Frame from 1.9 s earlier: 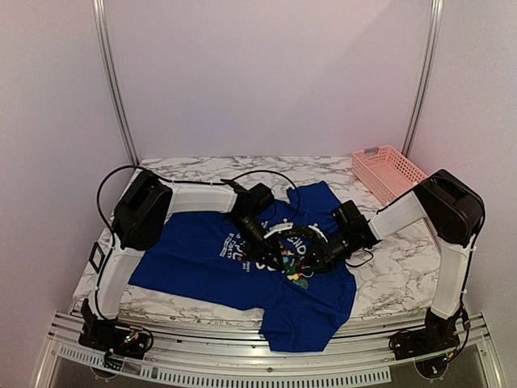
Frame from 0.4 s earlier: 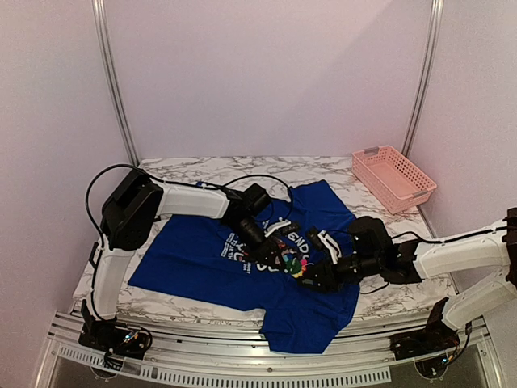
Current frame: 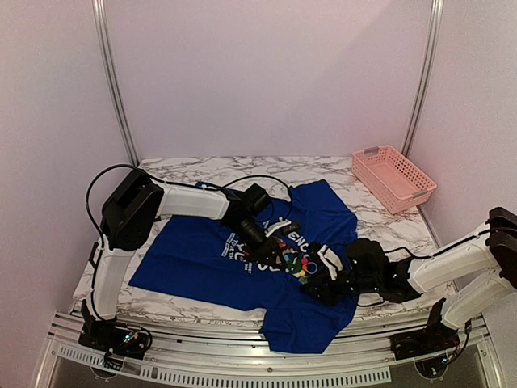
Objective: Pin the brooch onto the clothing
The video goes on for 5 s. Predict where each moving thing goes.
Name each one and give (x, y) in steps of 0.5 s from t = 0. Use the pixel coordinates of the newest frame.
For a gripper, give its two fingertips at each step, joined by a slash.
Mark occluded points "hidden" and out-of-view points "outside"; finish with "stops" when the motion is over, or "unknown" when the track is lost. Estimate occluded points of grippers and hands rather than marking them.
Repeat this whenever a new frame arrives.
robot's left gripper: (285, 269)/(286, 269) (285, 269)/(285, 269) (284, 271)/(284, 272) (284, 272)/(284, 273) (285, 272)/(285, 272) (286, 270)/(286, 270) (285, 270)/(285, 270) (285, 270)/(286, 271) (286, 271)/(286, 271) (282, 264)/(283, 272) (271, 251)/(266, 275)
robot's right gripper: (300, 289)/(307, 281) (297, 282)/(298, 281) (301, 276)/(301, 276) (301, 272)/(301, 272) (304, 270)/(311, 262) (300, 280)/(312, 261) (295, 278)/(302, 260) (295, 280)/(298, 267) (296, 276)/(297, 273) (299, 271)/(299, 270) (300, 268)/(300, 267)

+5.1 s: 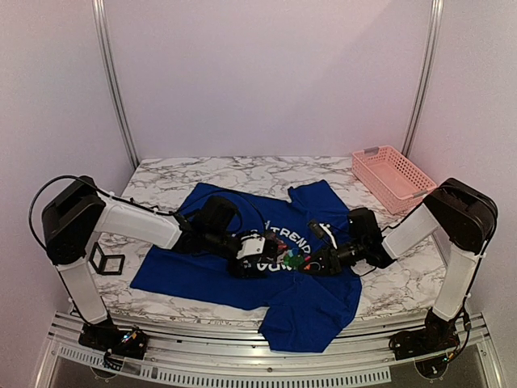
robot's left gripper: (272, 254)/(268, 276) (287, 251)/(280, 272) (295, 272)/(289, 285) (296, 262)/(295, 270) (297, 247)/(299, 265) (286, 240)/(293, 267) (293, 240)/(297, 263) (295, 249)/(296, 262) (297, 254)/(298, 262) (297, 254)/(297, 260) (298, 252)/(297, 266)

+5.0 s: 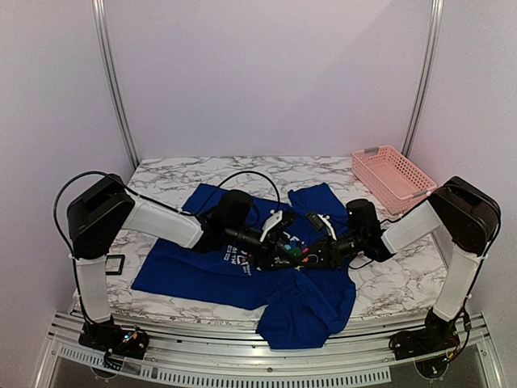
robot's left gripper: (298, 252)/(298, 265) (288, 256)/(283, 276) (290, 256)/(285, 274) (290, 263)/(289, 268) (288, 266)/(288, 268) (287, 262)/(287, 263) (288, 263)/(288, 265) stops
robot's right gripper: (297, 262)/(297, 261) (297, 260)/(297, 260) (296, 262)/(296, 262) (296, 267)/(296, 266) (296, 269)/(295, 268) (299, 276)/(300, 261) (295, 278)/(296, 259) (289, 278)/(289, 262) (287, 275)/(286, 263) (288, 270)/(288, 260) (285, 266)/(285, 258)

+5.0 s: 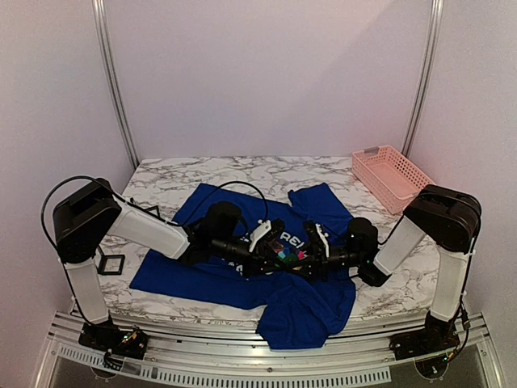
robot's right gripper: (286, 267)/(285, 258) (289, 266)/(288, 259) (287, 265)/(287, 258) (288, 265)/(288, 259) (290, 264)/(290, 259) (293, 263)/(293, 257) (296, 262)/(296, 254) (292, 266)/(291, 250) (287, 262)/(286, 248) (294, 260)/(294, 247) (293, 262)/(291, 244)

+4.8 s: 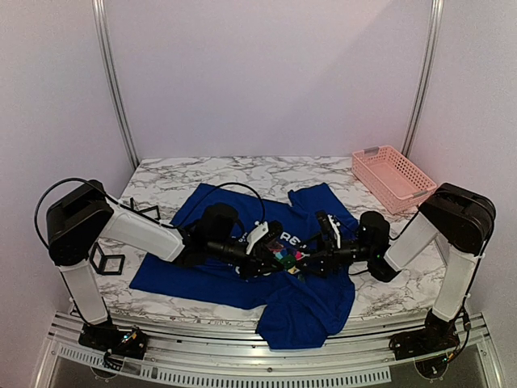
robot's right gripper: (296, 264)/(295, 248) (291, 261)/(290, 247) (291, 264)/(289, 252) (290, 262)/(290, 254) (296, 269)/(294, 253) (290, 276)/(291, 255) (281, 263)/(284, 243) (278, 263)/(284, 244) (285, 264)/(291, 247) (291, 264)/(296, 247) (294, 263)/(297, 245)

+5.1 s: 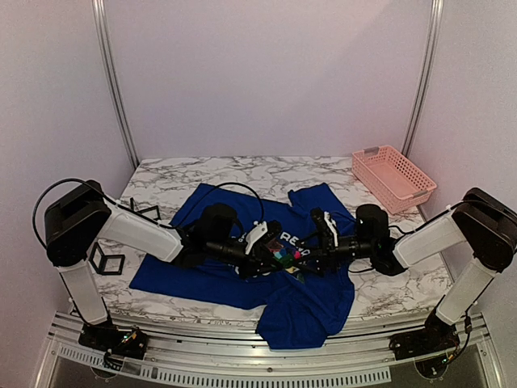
robot's left gripper: (282, 266)/(282, 268) (282, 266)/(282, 268) (282, 266)/(283, 268) (283, 266)/(283, 268) (283, 267)/(283, 269) (283, 264)/(285, 274) (289, 268)/(291, 277) (289, 271)/(290, 274) stops
robot's right gripper: (293, 262)/(296, 244) (294, 263)/(294, 250) (293, 261)/(292, 253) (295, 261)/(294, 257) (294, 262)/(294, 261) (295, 266)/(295, 265) (295, 266)/(295, 266) (295, 267)/(295, 267) (293, 271)/(290, 261) (285, 265)/(284, 259) (291, 265)/(290, 261)

